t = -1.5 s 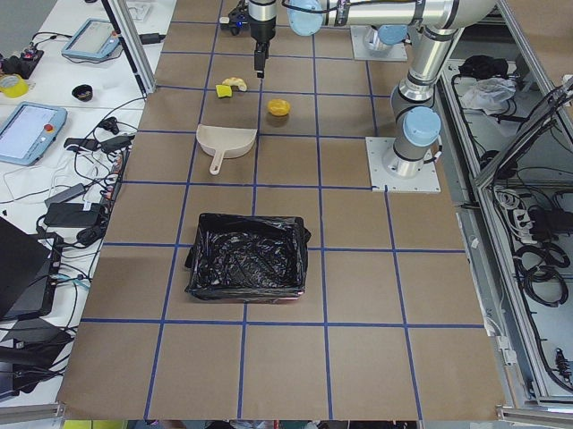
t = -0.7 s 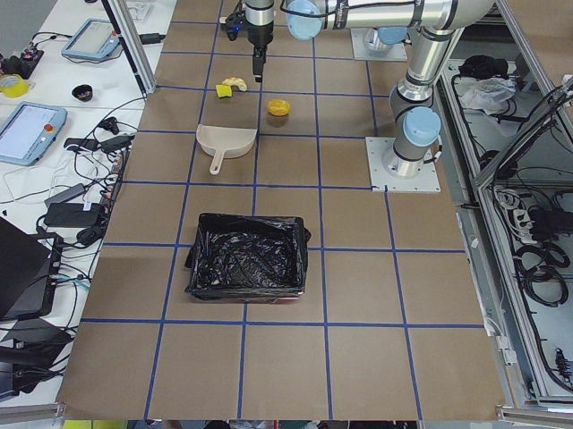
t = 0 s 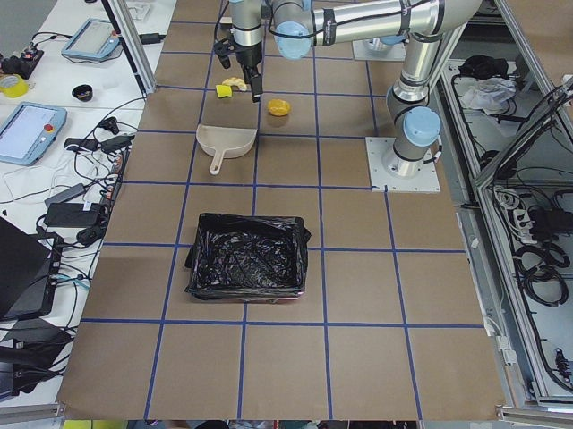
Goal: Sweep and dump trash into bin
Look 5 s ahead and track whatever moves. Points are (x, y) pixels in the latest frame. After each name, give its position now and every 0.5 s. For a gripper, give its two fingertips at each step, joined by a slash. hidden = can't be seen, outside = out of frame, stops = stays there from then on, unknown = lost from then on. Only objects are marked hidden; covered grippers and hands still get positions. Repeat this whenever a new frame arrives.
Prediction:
beige dustpan: (226, 144) (226, 144) (226, 144) (226, 144) (226, 144) (226, 144) (226, 144) (226, 144) (225, 138) (225, 131) (224, 123)
robot's left gripper: (256, 102)/(248, 86) (241, 116)/(227, 101) (228, 125)/(206, 114) (221, 138)/(197, 133) (221, 154)/(200, 153) (220, 156)/(198, 156) (229, 159)/(208, 160) (232, 160)/(214, 161) (224, 161)/(216, 161) (218, 150)/(209, 150) (218, 138)/(210, 137)
robot's right gripper: outside outside outside outside outside (261, 3)/outside (259, 10)/outside (262, 17)/(260, 5) (267, 24)/(266, 13) stops

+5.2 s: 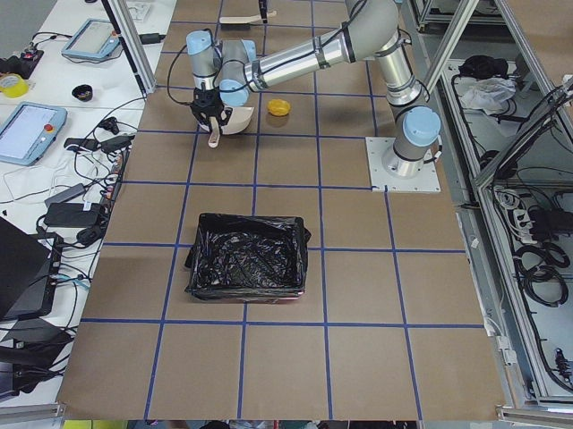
beige hand brush: (244, 20) (244, 20) (244, 20) (244, 20) (244, 19) (243, 23) (242, 30) (241, 38) (240, 48) (240, 62) (240, 75)
robot's left gripper: (220, 135)/(212, 135) (222, 128)/(214, 129) (215, 126)/(207, 127) (219, 122)/(211, 123) (223, 121)/(216, 122) stops
robot's right gripper: (264, 23)/(264, 14) (265, 23)/(265, 17) (265, 22)/(265, 18) (265, 22)/(265, 18) (264, 21)/(264, 18) (263, 18)/(263, 15) (259, 20)/(259, 17) (257, 40)/(258, 36) (257, 54)/(257, 50) (256, 68)/(256, 64) (259, 80)/(260, 76)

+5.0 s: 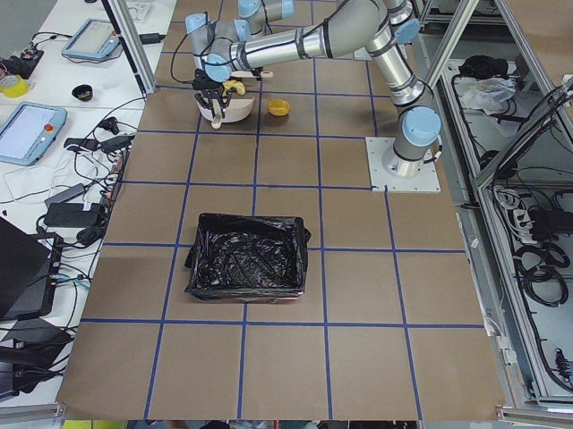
beige dustpan: (225, 111) (225, 109) (226, 105) (228, 99) (228, 100) (229, 104) (230, 109) (239, 115) (253, 121) (268, 127) (272, 128)
beige hand brush: (240, 76) (243, 83) (246, 87) (250, 81) (254, 69) (256, 60) (259, 52) (264, 54) (271, 62) (278, 70) (280, 75)
yellow sponge piece: (223, 92) (221, 98) (220, 101) (220, 97) (220, 99) (220, 103) (220, 108) (230, 114) (247, 120) (265, 127) (270, 129)
pale croissant-shaped piece: (234, 87) (232, 95) (231, 99) (233, 95) (232, 98) (233, 102) (233, 107) (242, 112) (258, 118) (273, 124) (278, 125)
robot's left gripper: (223, 119)/(215, 119) (223, 117)/(216, 117) (224, 116)/(216, 117) (224, 110)/(216, 110) (223, 116)/(216, 115) (219, 118)/(211, 117) (223, 121)/(214, 121) (237, 134)/(229, 135) (259, 141)/(251, 142) (274, 139)/(266, 140) (279, 145)/(271, 145)
robot's right gripper: (259, 81)/(260, 77) (260, 89)/(262, 86) (263, 95)/(264, 91) (267, 87)/(268, 83) (272, 69)/(273, 64) (273, 58)/(274, 54) (277, 57)/(278, 53) (287, 62)/(288, 58) (295, 68)/(296, 63) (301, 76)/(302, 71) (304, 83)/(306, 79)

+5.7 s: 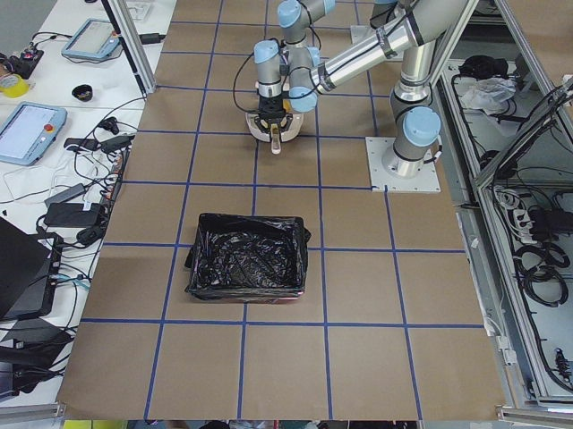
beige dustpan: (274, 128) (273, 120) (272, 113) (272, 110) (269, 113) (260, 116) (250, 118) (252, 136) (256, 157) (260, 178) (256, 206)
beige hand brush: (282, 82) (287, 87) (291, 91) (291, 89) (283, 76) (270, 55) (257, 34) (252, 26) (248, 21) (244, 15) (244, 15)
yellow sponge piece: (273, 130) (271, 123) (268, 116) (267, 113) hidden hidden hidden hidden hidden hidden hidden
pale croissant-shaped piece: (280, 126) hidden hidden hidden hidden hidden (253, 121) (258, 138) (264, 159) (270, 180) (266, 209)
orange-yellow round lump: (278, 107) (277, 107) (276, 107) (277, 109) (275, 112) (264, 114) (253, 117) (255, 134) (260, 155) (264, 175) (260, 203)
robot's left gripper: (280, 141)/(272, 142) (278, 137)/(270, 137) (274, 129)/(266, 128) (270, 126)/(263, 125) (266, 131)/(258, 130) (255, 130)/(247, 129) (249, 137)/(240, 137) (248, 155)/(238, 155) (256, 184)/(245, 183) (261, 209)/(250, 208) (254, 239)/(243, 238)
robot's right gripper: (308, 92)/(309, 87) (308, 106)/(309, 102) (309, 106)/(310, 102) (313, 93)/(313, 89) (317, 79)/(317, 74) (305, 59)/(306, 55) (280, 39)/(280, 35) (264, 14)/(264, 11) (261, 9)/(261, 5) (262, 12)/(263, 8) (267, 19)/(267, 15)

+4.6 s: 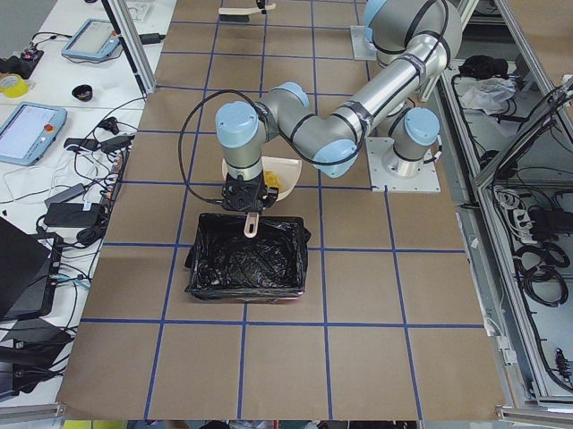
beige dustpan: (261, 182) (255, 213) (249, 243) (248, 265) (250, 283) (255, 287) (253, 287) (251, 288) (249, 288) (247, 281) (242, 276)
yellow sponge piece: hidden hidden hidden hidden hidden hidden hidden hidden (232, 276) (228, 266) (223, 260)
pale croissant-shaped piece: (271, 185) (265, 215) (258, 246) (259, 267) (261, 284) (267, 282) (268, 269) (271, 259) (273, 251) stops
orange-yellow round lump: (265, 180) (258, 209) (251, 239) (251, 260) (254, 278) (259, 277) (256, 261) (249, 249) (243, 239) stops
robot's left gripper: (260, 213)/(249, 212) (252, 247)/(240, 247) (243, 282)/(230, 282) (245, 302)/(233, 302) (247, 318)/(234, 318) (255, 317)/(241, 318) (248, 303)/(235, 303) (242, 302)/(229, 302) (238, 303)/(225, 302) (235, 290)/(222, 288) (225, 281)/(212, 279)
robot's right gripper: (263, 14)/(264, 10) (268, 19)/(268, 16) (268, 19)/(268, 16) (268, 19)/(268, 16) (267, 20)/(268, 17) (267, 20)/(267, 16) (266, 21)/(266, 14) (263, 20)/(264, 9) (262, 18)/(263, 6) (259, 7)/outside outside

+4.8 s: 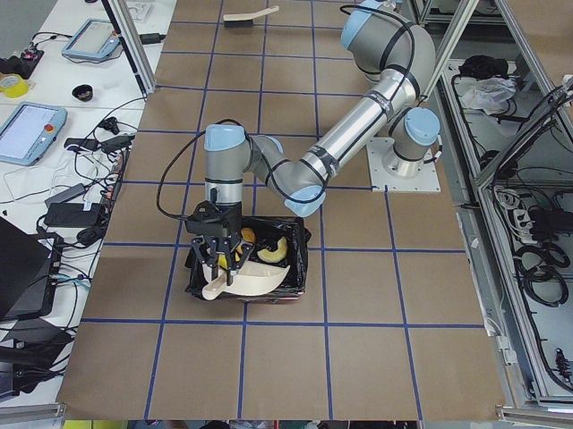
beige dustpan: (245, 278) (239, 275) (238, 273) (239, 273) (241, 273) (242, 274) (244, 275) (245, 276) (248, 277) (255, 276) (263, 275)
yellow sponge piece: (226, 261) (220, 258) (221, 257) (226, 256) (231, 256) (236, 257) (239, 257) (241, 256) (245, 255) (252, 254) (260, 253)
robot's left gripper: (229, 286)/(217, 284) (222, 278)/(210, 276) (224, 278)/(211, 276) (228, 275)/(215, 273) (229, 274)/(216, 272) (228, 274)/(215, 272) (228, 275)/(215, 273) (232, 277)/(219, 275) (230, 278)/(217, 276) (229, 281)/(216, 278) (234, 284)/(222, 281)
robot's right gripper: outside outside outside outside (271, 2)/outside (271, 5)/outside outside outside outside outside outside

